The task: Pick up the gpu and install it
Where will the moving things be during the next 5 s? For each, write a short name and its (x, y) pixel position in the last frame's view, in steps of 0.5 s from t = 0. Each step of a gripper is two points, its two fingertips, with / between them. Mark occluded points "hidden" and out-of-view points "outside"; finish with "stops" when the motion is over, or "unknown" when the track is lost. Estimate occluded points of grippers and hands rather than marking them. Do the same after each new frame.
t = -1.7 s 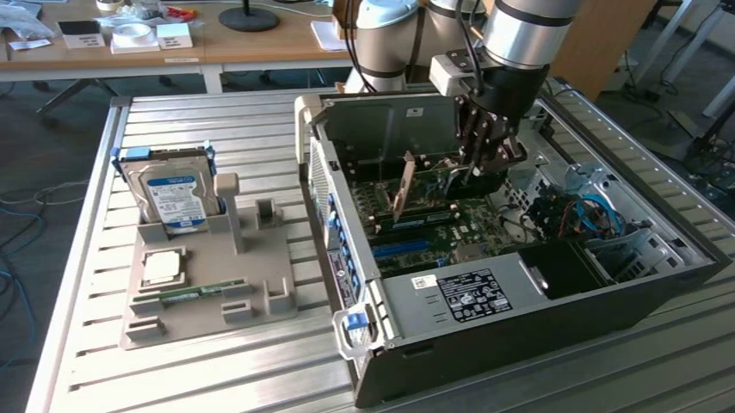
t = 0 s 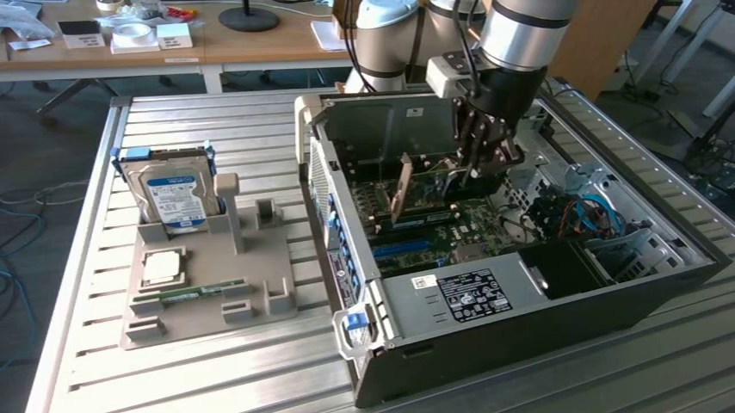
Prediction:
graphics card with metal bracket: (449, 186) (447, 186) (445, 187) (443, 187) (441, 187) (439, 187) (438, 187) stops

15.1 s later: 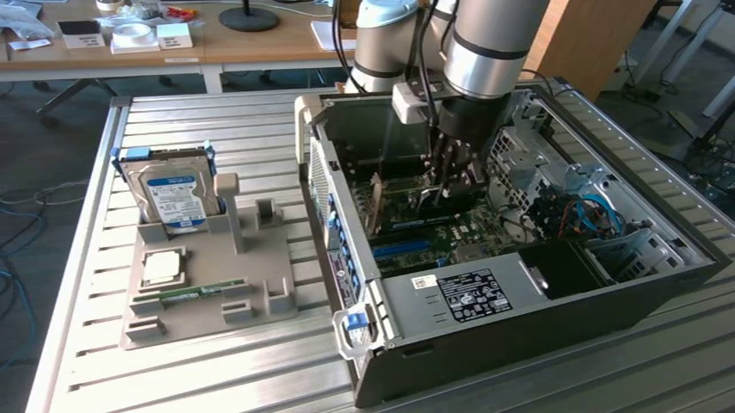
graphics card with metal bracket: (421, 205) (423, 208) (424, 211) (424, 212) (424, 212) (422, 213) (420, 215) (418, 220) stops
gripper: (436, 192)/(441, 201) (437, 195)/(442, 204) (438, 197)/(442, 206) (437, 199)/(442, 207) (437, 199)/(442, 208) (436, 199)/(441, 208) (435, 200)/(439, 209) (434, 201)/(438, 210) (430, 210)/(434, 219) stops

